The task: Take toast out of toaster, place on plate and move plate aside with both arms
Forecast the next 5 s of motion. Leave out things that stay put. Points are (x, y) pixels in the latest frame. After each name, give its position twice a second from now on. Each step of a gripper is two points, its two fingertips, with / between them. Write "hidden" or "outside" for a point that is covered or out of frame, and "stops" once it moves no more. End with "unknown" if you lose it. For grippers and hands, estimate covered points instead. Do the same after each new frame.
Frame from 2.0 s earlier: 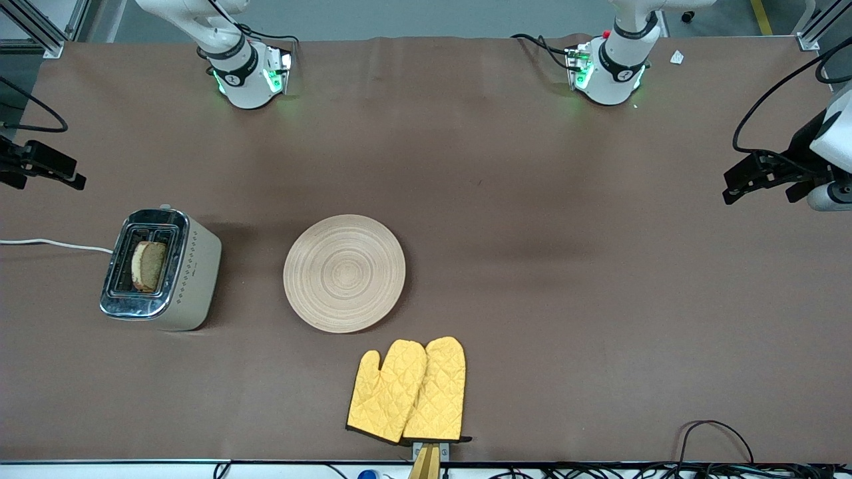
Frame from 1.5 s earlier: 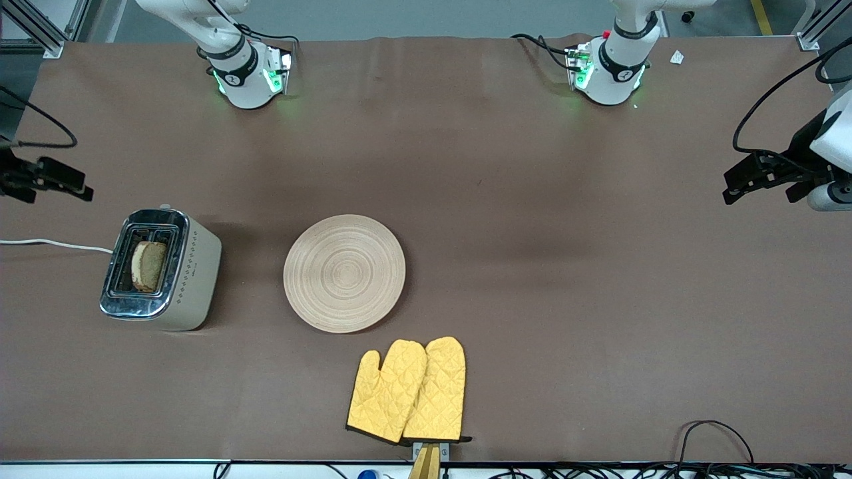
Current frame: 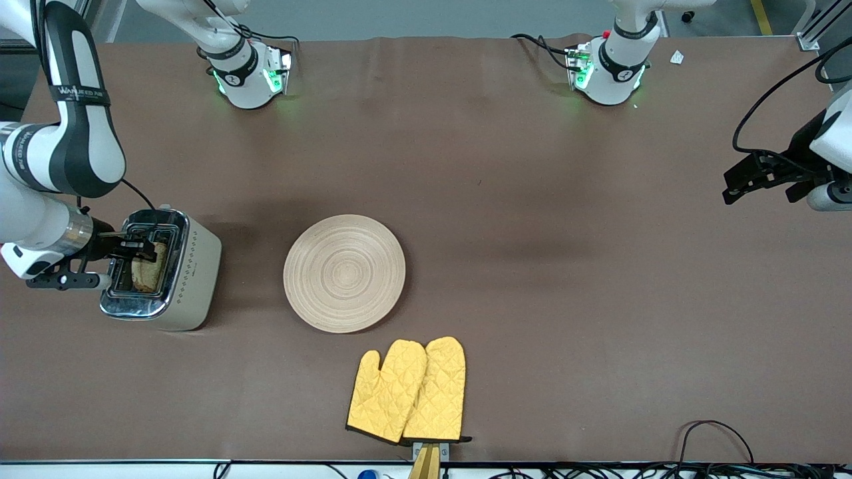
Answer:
slice of toast: (148, 266) (140, 262) (146, 256) (205, 257) (292, 268) (330, 268) (325, 269) stops
robot's left gripper: (728, 199)/(786, 197) (728, 199)/(786, 198) (728, 199)/(786, 198) (728, 199)/(786, 198) (725, 202)/(782, 200) (721, 206)/(778, 204) (719, 204)/(775, 202) (707, 200)/(761, 199) (624, 220)/(663, 222) (501, 257)/(532, 259) (426, 265)/(450, 265)
robot's right gripper: (132, 257)/(153, 257) (134, 260)/(138, 260) (107, 233)/(111, 232) (185, 242)/(189, 241) (286, 254)/(290, 254) (332, 256)/(335, 256) (323, 262)/(326, 262) (298, 260)/(301, 260) (286, 258)/(295, 259) (264, 252)/(296, 258) (211, 248)/(244, 254)

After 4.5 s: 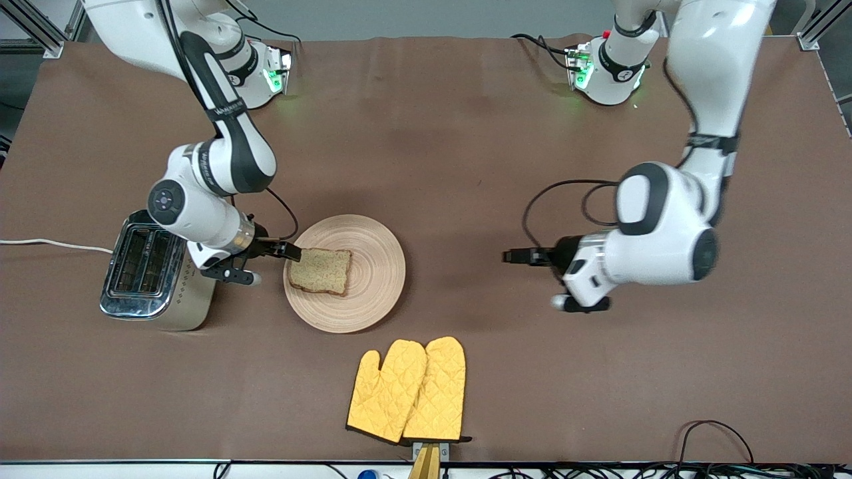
slice of toast: (319, 270) (319, 270) (319, 270) (319, 270) (316, 272) (323, 282) (377, 278) (475, 279) (541, 277) (560, 279) (558, 277)
round wooden plate: (345, 273) (345, 273) (345, 273) (345, 273) (341, 274) (348, 284) (404, 282) (503, 284) (569, 282) (587, 282) (585, 281)
robot's left gripper: (505, 257)/(536, 258) (427, 265)/(452, 265) (387, 269)/(411, 269) (379, 270)/(399, 272) (384, 271)/(387, 272) (393, 283)/(395, 284) (443, 282)/(445, 283) (557, 293)/(558, 294) (622, 289)/(623, 290) (635, 286)/(635, 287) (640, 284)/(643, 289)
robot's right gripper: (265, 252)/(297, 258) (213, 248)/(246, 254) (131, 225)/(172, 228) (57, 188)/(106, 190) (21, 177)/(77, 176) (17, 174)/(74, 173) (17, 173)/(73, 173) (19, 173)/(75, 173) (34, 172)/(90, 172) stops

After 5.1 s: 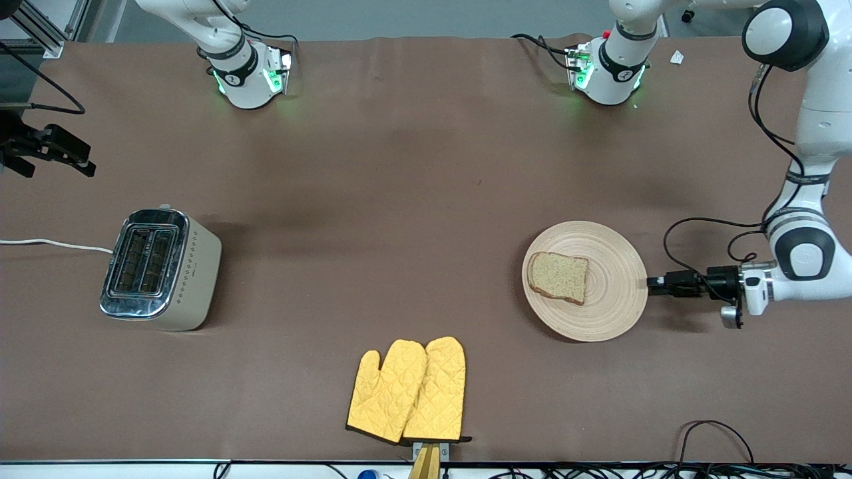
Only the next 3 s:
robot's left gripper: (650, 283)/(655, 290) (715, 280)/(737, 294) (734, 265)/(775, 286) (734, 223)/(787, 236) (734, 187)/(791, 195) (728, 181)/(786, 190) (721, 171)/(780, 180)
robot's right gripper: (34, 172)/(91, 172) (34, 172)/(91, 172) (32, 172)/(89, 171) (18, 169)/(77, 169) stops

